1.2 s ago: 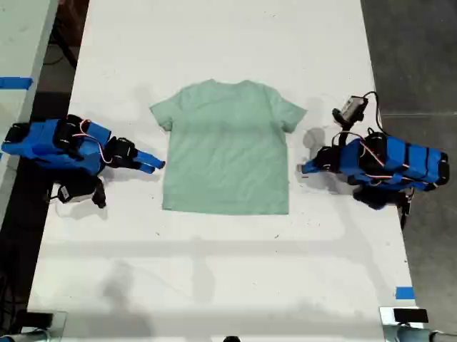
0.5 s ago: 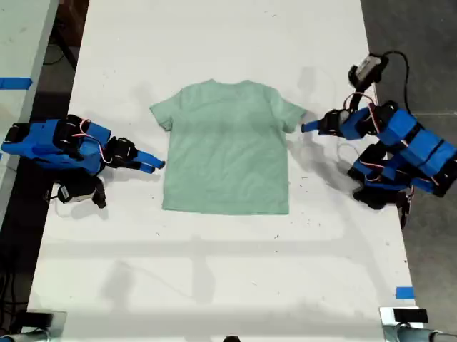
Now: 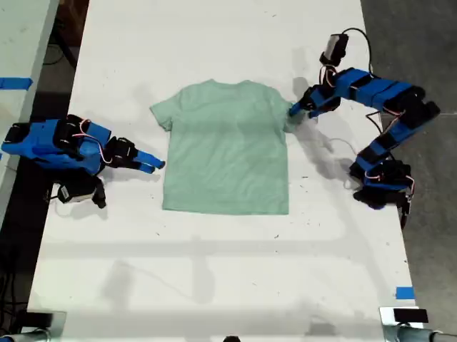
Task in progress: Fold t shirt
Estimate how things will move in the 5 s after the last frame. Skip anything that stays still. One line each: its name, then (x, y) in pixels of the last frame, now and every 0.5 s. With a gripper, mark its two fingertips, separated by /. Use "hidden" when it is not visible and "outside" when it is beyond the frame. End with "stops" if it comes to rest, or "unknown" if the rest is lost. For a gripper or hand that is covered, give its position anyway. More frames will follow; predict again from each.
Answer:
robot's right gripper: (307, 110)/(320, 113) (288, 104)/(290, 105) (256, 136)/(263, 135) (304, 125)/(304, 125) (307, 140)/(309, 141) (317, 145)/(319, 147) stops

